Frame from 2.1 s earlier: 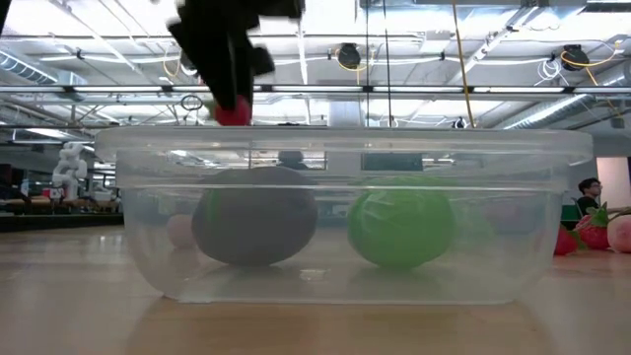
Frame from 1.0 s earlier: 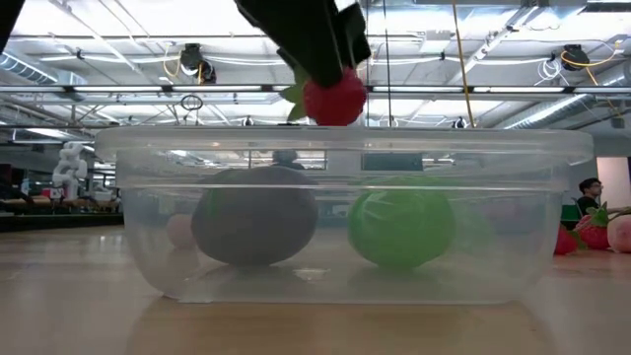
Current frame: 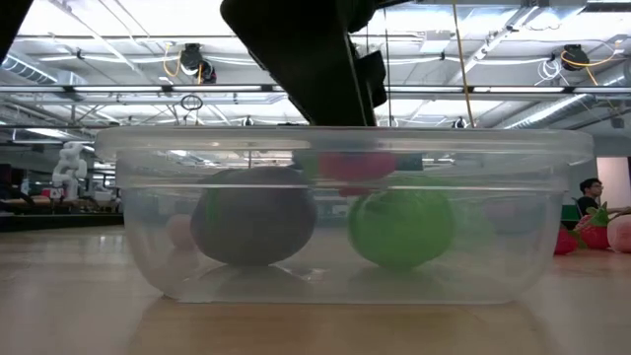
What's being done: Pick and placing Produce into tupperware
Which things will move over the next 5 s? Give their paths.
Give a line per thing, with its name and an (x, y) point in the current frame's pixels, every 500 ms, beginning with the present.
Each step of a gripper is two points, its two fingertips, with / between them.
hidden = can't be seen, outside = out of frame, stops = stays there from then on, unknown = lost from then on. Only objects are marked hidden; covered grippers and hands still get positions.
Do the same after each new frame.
red strawberry with green leaves: (353, 163) (353, 231) (353, 245) stops
pink peach: (183, 231) (183, 231) (183, 231) (183, 231) (183, 231) (181, 231) (179, 230) (184, 200) (231, 131) (274, 76) (297, 84)
robot's left gripper: (370, 174)/(355, 152) (371, 178)/(353, 150) (306, 154)/(284, 141) (218, 169)/(198, 169) (203, 212)/(182, 216) (190, 235)/(168, 241) (190, 237)/(175, 240) (186, 196)/(174, 196) (233, 93)/(220, 75) (294, 119)/(276, 94) (326, 106)/(311, 69)

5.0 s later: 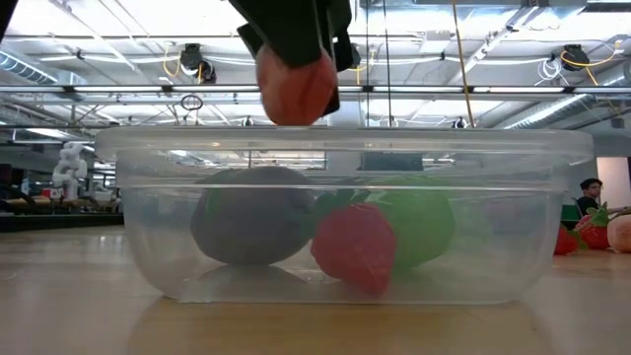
pink peach: (297, 84) (309, 117) (317, 157) (321, 170) (319, 178) stops
robot's left gripper: (326, 106)/(311, 69) (331, 148)/(319, 122) (340, 183)/(330, 166) (346, 183)/(337, 167) (351, 189)/(337, 165) (321, 101)/(303, 77) (347, 126)/(336, 121) (393, 142)/(382, 143) (432, 141)/(416, 142) (439, 167)/(425, 171) (449, 189)/(438, 193)

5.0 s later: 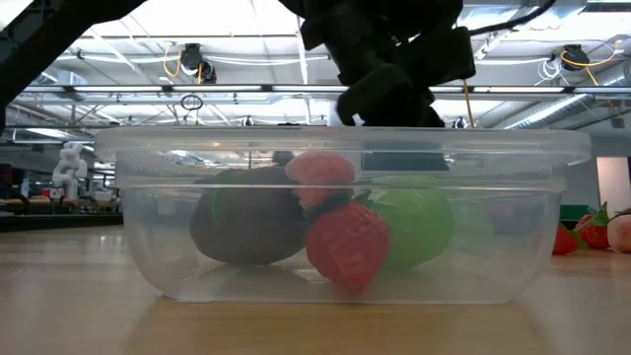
leafy green cabbage: (454, 221) (454, 221) (454, 221) (451, 220) (438, 216) (422, 181) (410, 147) (394, 124) (390, 122) (390, 140) (386, 142)
robot's left gripper: (449, 189)/(438, 193) (456, 199)/(447, 206) (454, 220)/(446, 232) (452, 218)/(444, 233) (453, 211)/(448, 222) (439, 166)/(432, 172) (409, 139)/(393, 140) (399, 122)/(381, 118) (393, 115)/(379, 103) (394, 143)/(388, 126) (387, 152)/(378, 136)

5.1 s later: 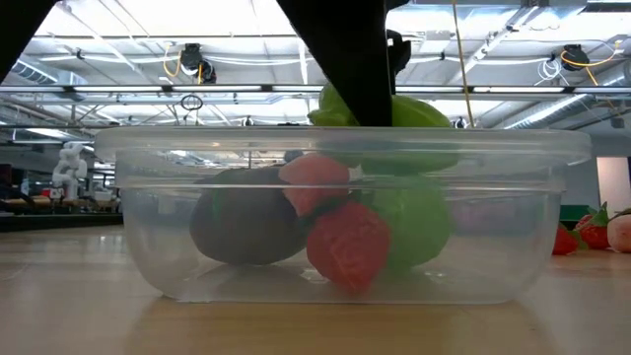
red strawberry with green leaves: (347, 244) (349, 245) (362, 247) (371, 248) stops
pink peach: (314, 184) (314, 185) (296, 217) (279, 251) stops
round green cabbage: (398, 223) (414, 223) (452, 227) (469, 230) stops
leafy green cabbage: (385, 141) (379, 165) (371, 198) (362, 218) stops
robot's left gripper: (387, 153)/(379, 136) (387, 156)/(379, 138) (383, 157)/(374, 146) (401, 156)/(393, 160) (474, 138)/(483, 132) (503, 167)/(518, 166) (410, 144)/(411, 152) (301, 73)/(302, 68) (258, 59)/(256, 52) (214, 61)/(211, 53) (211, 57)/(208, 48)
robot's right gripper: outside outside outside outside outside outside outside (385, 0)/(397, 11) outside/(392, 1) (454, 54)/(446, 73) (530, 145)/(511, 150)

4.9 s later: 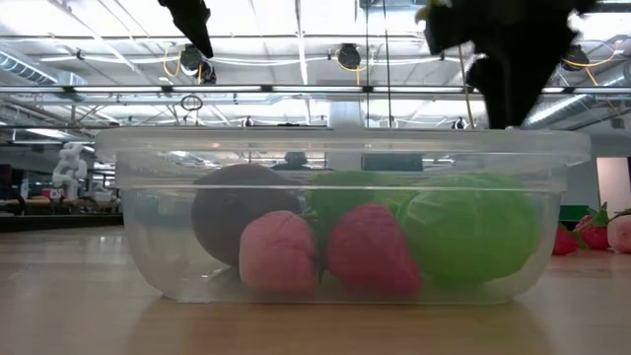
red strawberry with long stem: (562, 240) (562, 240) (562, 240) (562, 240) (562, 240) (561, 240) (552, 235) (519, 210) (486, 185) (456, 150) (428, 100)
robot's right gripper: (513, 123)/(497, 132) (544, 186)/(521, 191) (548, 186)/(521, 193) (565, 217)/(531, 218) (577, 242)/(544, 241) (571, 242)/(544, 241) (565, 242)/(547, 242) (561, 240)/(550, 240) (528, 213)/(518, 216) (440, 127)/(433, 142) (417, 72)/(410, 98)

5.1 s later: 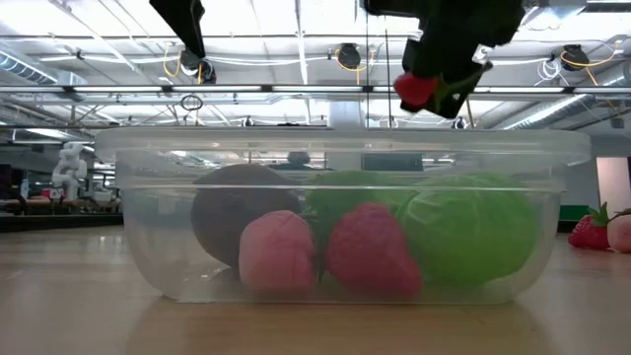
red strawberry with green leaves: (371, 248) (371, 248) (371, 248) (371, 248) (371, 244) (365, 242) (351, 250) stops
pink peach: (279, 251) (279, 251) (279, 251) (279, 251) (280, 244) (273, 239) (254, 252) stops
leafy green cabbage: (362, 218) (362, 218) (362, 218) (362, 218) (363, 214) (356, 211) (341, 217) stops
dark purple eggplant: (248, 216) (248, 216) (248, 216) (248, 216) (249, 210) (242, 206) (228, 216) stops
red strawberry with long stem: (423, 90) (441, 108) (440, 112) (445, 150) (425, 139) (433, 180) (427, 181) hidden hidden hidden hidden
robot's right gripper: (416, 74)/(409, 101) (439, 91)/(427, 126) (439, 95)/(426, 129) (442, 131)/(429, 161) (404, 98)/(392, 120) (433, 185)/(416, 197) (435, 174)/(417, 188) (438, 166)/(406, 189) (447, 145)/(425, 149) (540, 148)/(517, 145) (599, 168)/(578, 163)

